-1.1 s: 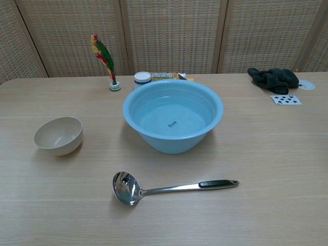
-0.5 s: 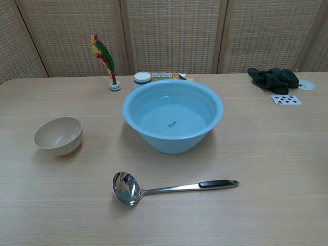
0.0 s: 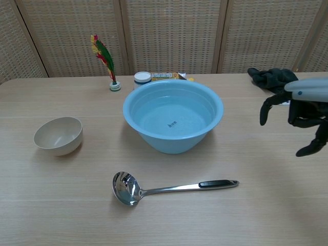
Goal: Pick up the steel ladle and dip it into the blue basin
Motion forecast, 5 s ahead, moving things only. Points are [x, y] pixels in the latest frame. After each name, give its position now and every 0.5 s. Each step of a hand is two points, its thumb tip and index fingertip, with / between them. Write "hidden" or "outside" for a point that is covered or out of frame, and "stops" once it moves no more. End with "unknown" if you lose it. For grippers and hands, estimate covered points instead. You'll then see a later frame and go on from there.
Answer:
steel ladle with black grip: [169, 189] [169, 189] [169, 189] [169, 189] [168, 189] [169, 190] [176, 192] [187, 185] [195, 170] [191, 146] [181, 106]
five-fingered robot hand: [297, 155]/[262, 124] [241, 172]/[225, 155] [223, 183]/[215, 171] [216, 190]/[209, 179] [211, 190]/[205, 181] [208, 191]/[203, 183] [216, 190]/[211, 181] [232, 179]/[227, 170] [241, 167]/[235, 158] [240, 141]/[234, 131] [224, 98]/[220, 91]

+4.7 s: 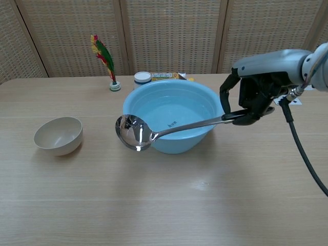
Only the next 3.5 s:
steel ladle with black grip: [184, 127] [178, 92] [182, 97] [197, 97] [198, 106] [195, 111] [192, 109] [197, 98]
five-fingered robot hand: [234, 122]/[228, 113] [218, 83]/[214, 76] [214, 85]/[210, 79] [227, 78]/[222, 73] [229, 86]/[225, 81] [227, 93]/[222, 87] [223, 96]/[219, 89] [228, 86]/[224, 79]

